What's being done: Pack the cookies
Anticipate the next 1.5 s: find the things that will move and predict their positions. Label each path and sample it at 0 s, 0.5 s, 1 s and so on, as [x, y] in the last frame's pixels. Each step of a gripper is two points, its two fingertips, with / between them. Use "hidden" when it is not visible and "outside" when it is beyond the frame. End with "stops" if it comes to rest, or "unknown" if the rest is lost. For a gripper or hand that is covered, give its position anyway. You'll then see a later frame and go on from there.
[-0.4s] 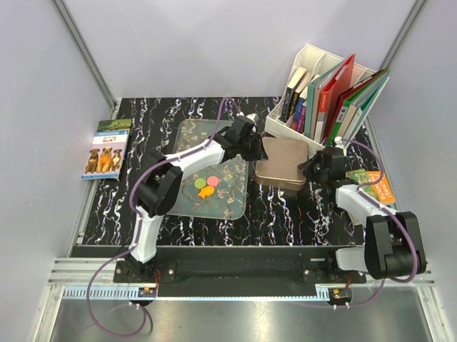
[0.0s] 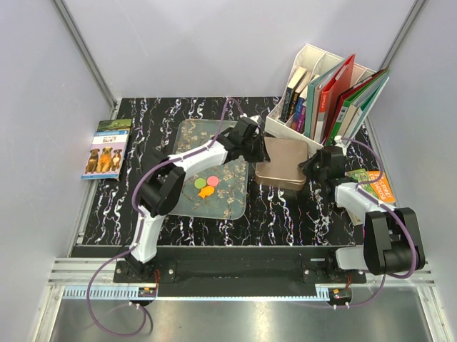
robot's right gripper: [300, 166]/[300, 166] [303, 167]/[303, 167] [303, 168]/[303, 168] [305, 166]/[309, 169]

